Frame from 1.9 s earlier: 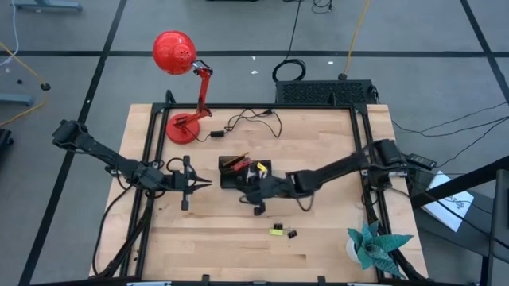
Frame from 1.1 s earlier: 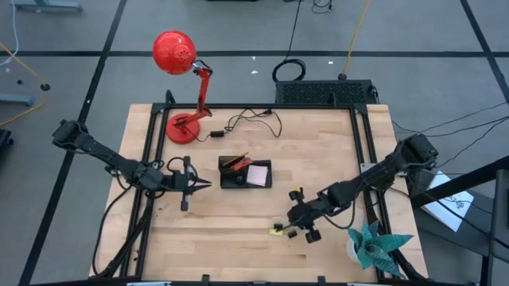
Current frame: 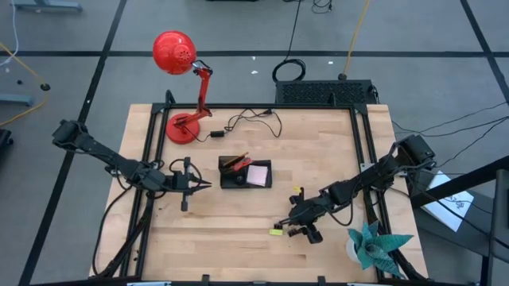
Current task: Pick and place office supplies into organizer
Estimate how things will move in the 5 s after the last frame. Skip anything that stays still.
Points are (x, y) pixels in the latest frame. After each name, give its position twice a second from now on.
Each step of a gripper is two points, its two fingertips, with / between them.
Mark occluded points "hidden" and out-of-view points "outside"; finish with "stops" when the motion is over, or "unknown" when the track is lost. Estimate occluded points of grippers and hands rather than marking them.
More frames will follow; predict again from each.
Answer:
black binder clip: (292, 234) (291, 234) (289, 234) (282, 224) (261, 200) (243, 190) (239, 186) (238, 184) (237, 183) stops
robot's right gripper: (292, 235)/(288, 227) (291, 235)/(288, 230) (288, 234)/(288, 233) (284, 226)/(284, 226) (263, 196)/(263, 196) (242, 188)/(242, 188) (234, 183)/(234, 183) stops

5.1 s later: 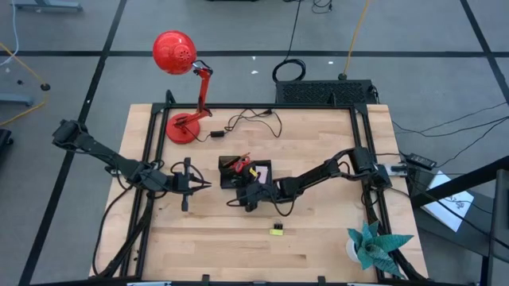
robot's right gripper: (235, 182)/(235, 181) (236, 184)/(235, 180) (258, 212)/(257, 210) (280, 224)/(279, 222) (280, 225)/(278, 215) (278, 227)/(276, 217) (279, 229)/(277, 223) (276, 226)/(276, 226) (278, 230)/(276, 225) (276, 230)/(273, 222) (275, 229)/(273, 222)

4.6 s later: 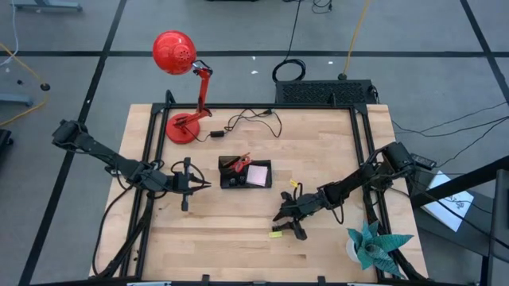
black binder clip: (276, 229) (271, 225) (267, 221) (262, 218) (239, 195) (236, 184) stops
robot's right gripper: (275, 230)/(273, 222) (275, 229)/(273, 222) (274, 226)/(274, 223) (264, 219)/(264, 218) (238, 196)/(238, 196) (234, 187)/(234, 187) (236, 178)/(236, 178) (237, 183)/(237, 179) (239, 186)/(239, 181) (271, 235)/(268, 227) (277, 241)/(273, 229)

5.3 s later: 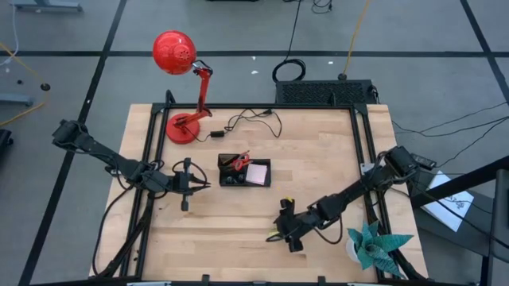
yellow eraser: (275, 234) (275, 234) (275, 235) (275, 235) (269, 228) (255, 210) (241, 193) (227, 180) (230, 177) stops
robot's right gripper: (275, 237)/(273, 225) (274, 239)/(273, 227) (274, 242)/(273, 230) (274, 239)/(274, 232) (271, 236)/(270, 232) (254, 214)/(254, 209) (238, 183)/(238, 179) (225, 182)/(225, 178) (228, 178)/(228, 174) stops

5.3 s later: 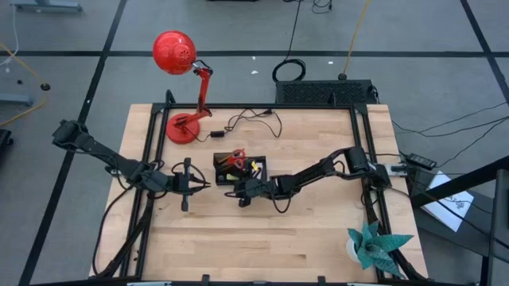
robot's left gripper: (211, 184)/(211, 186) (211, 184)/(211, 186) (211, 184)/(211, 186) (212, 178)/(212, 181) (201, 165)/(202, 167) (185, 178)/(186, 180) (197, 182)/(197, 182) (195, 176)/(195, 176) (193, 169)/(193, 169) stops
robot's right gripper: (230, 180)/(231, 176) (229, 181)/(230, 174) (237, 191)/(237, 185) (265, 170)/(265, 170) (287, 155)/(287, 155) (305, 160)/(305, 160) (308, 160)/(308, 160) (312, 159)/(312, 159) (312, 157)/(312, 157) (313, 161)/(313, 161) (314, 166)/(314, 166)

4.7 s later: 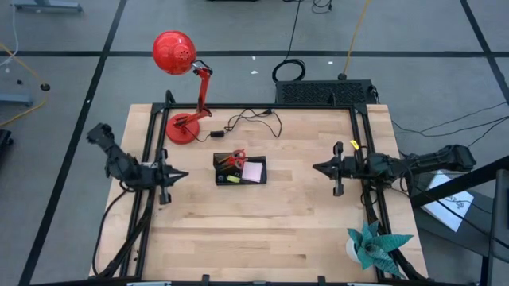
robot's left gripper: (189, 173)/(189, 173) (196, 169)/(196, 169) (199, 166)/(199, 166) stops

